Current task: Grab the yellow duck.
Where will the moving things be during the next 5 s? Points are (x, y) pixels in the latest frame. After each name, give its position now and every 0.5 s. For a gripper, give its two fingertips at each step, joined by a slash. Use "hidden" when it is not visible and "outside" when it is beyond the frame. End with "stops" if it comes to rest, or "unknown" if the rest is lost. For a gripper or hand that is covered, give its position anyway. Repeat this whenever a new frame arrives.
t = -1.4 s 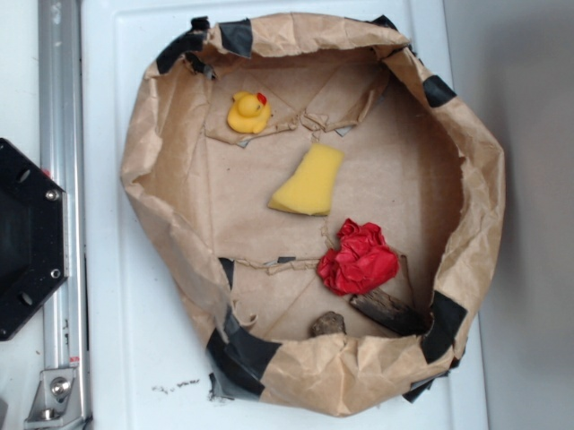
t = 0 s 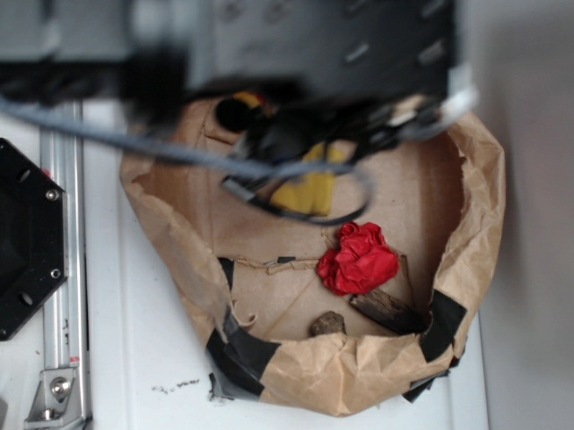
black robot gripper: (262, 161)/(345, 112) (223, 169)/(308, 119) (215, 170)/(300, 121) (218, 175)/(300, 128) (213, 177)/(293, 133) (206, 168)/(288, 123) (197, 168)/(280, 123) (198, 174)/(281, 127) (203, 173)/(286, 125) (208, 171)/(292, 124) (213, 168)/(297, 123)

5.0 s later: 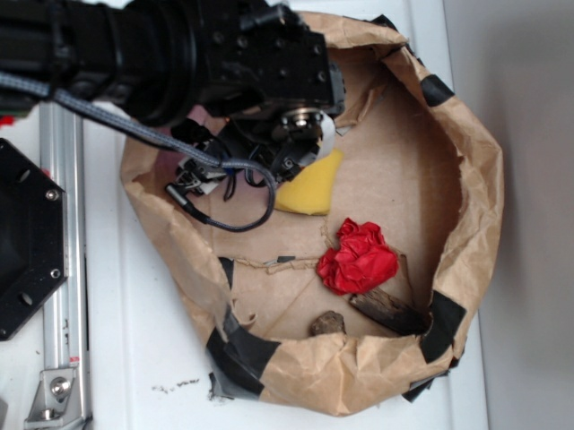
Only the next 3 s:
black robot gripper: (213, 168)/(297, 123) (213, 145)/(292, 101) (215, 131)/(290, 90) (216, 128)/(289, 90) (221, 127)/(280, 97) (227, 132)/(272, 108) (233, 133)/(276, 108)

